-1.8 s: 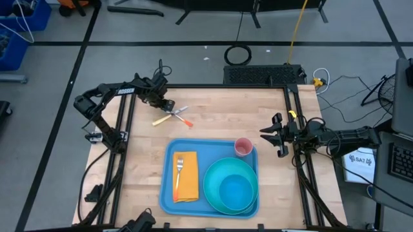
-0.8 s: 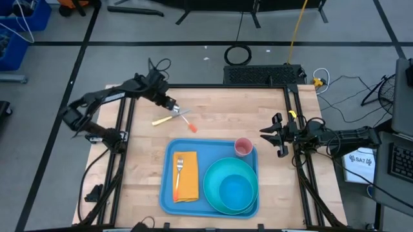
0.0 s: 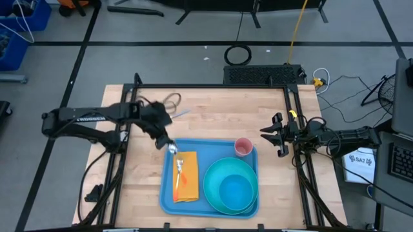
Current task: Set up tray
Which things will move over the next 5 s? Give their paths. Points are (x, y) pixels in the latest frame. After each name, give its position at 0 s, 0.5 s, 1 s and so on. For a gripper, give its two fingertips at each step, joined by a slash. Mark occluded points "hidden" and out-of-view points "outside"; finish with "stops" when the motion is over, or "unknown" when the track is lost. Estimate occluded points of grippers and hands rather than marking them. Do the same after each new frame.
spoon with orange handle: (177, 164) (180, 169) (183, 175) (184, 179) (184, 180) (185, 179) stops
robot's left gripper: (172, 141)/(172, 141) (180, 160)/(180, 160) (183, 155)/(183, 155) (183, 159)/(183, 159) (186, 158)/(186, 158) (185, 155)/(185, 155) (184, 158)/(184, 158) (185, 156)/(186, 158) (185, 155)/(186, 157) (185, 154)/(186, 156) (175, 133)/(176, 135)

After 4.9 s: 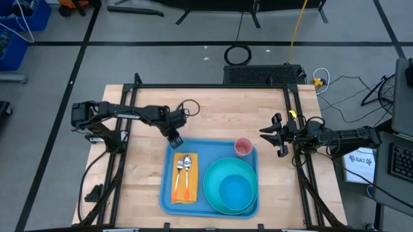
knife with pale yellow handle: (171, 117) (171, 117) (171, 117) (171, 118) (176, 120) (184, 130) (192, 151) (191, 176) stops
robot's left gripper: (175, 136)/(177, 139) (163, 120)/(165, 123) (160, 116)/(163, 122) (161, 124)/(164, 128) (163, 123)/(165, 125) (177, 136)/(178, 138) (192, 162)/(194, 163) (192, 186)/(194, 186) stops

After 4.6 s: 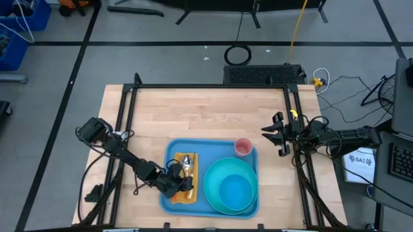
robot's left gripper: (192, 188)/(194, 188) (190, 188)/(194, 187) (197, 183)/(200, 184) (182, 157)/(183, 164) (159, 132)/(162, 138) (154, 129)/(156, 135) (155, 131)/(156, 137) (157, 126)/(158, 132) stops
robot's right gripper: (261, 135)/(260, 131) (261, 135)/(261, 131) (262, 134)/(261, 130) (263, 137)/(263, 133) (271, 130)/(270, 126) (270, 127)/(270, 123) (265, 138)/(265, 134) (263, 140)/(262, 136) (261, 137)/(261, 133) stops

